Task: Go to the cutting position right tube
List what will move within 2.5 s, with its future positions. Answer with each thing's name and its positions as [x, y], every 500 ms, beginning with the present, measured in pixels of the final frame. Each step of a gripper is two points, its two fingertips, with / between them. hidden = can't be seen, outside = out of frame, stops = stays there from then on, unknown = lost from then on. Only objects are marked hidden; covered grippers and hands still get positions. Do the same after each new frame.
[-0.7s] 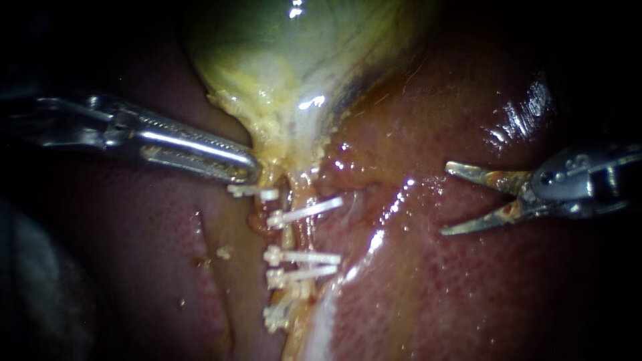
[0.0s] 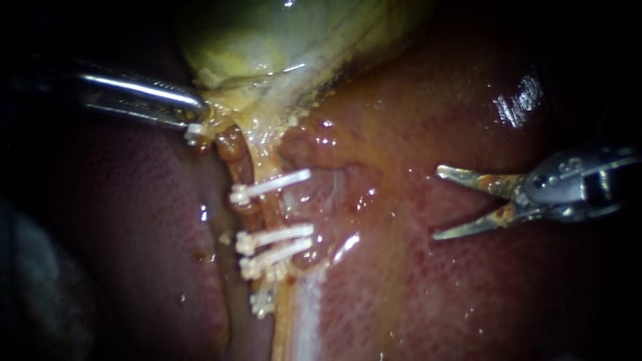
right gripper: [437, 170]/[433, 237] [366, 182]/[354, 240] [316, 185]/[304, 238] [271, 187]/[263, 238] [230, 189]/[229, 239] [198, 190]/[202, 241]

